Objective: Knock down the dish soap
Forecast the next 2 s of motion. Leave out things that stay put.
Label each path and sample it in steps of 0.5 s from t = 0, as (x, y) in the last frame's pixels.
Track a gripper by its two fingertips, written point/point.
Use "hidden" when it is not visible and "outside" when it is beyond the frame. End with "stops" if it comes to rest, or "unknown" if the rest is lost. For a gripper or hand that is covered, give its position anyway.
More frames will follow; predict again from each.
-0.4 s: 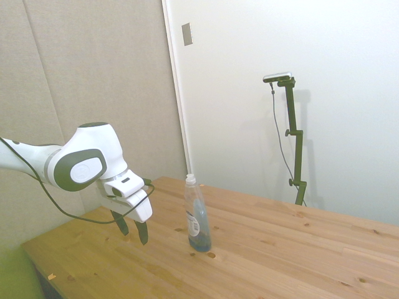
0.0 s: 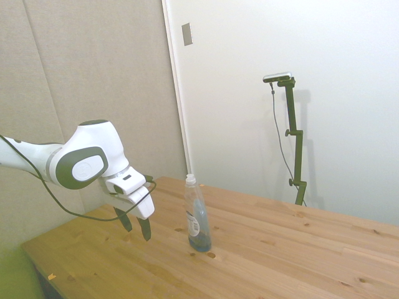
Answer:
dish soap bottle: (197, 217) (197, 217) (197, 217) (206, 217) (229, 216)
gripper: (147, 235)/(131, 227) (165, 225)/(154, 220) (177, 220)/(172, 218) (202, 209)/(201, 208) (219, 194)/(219, 194)

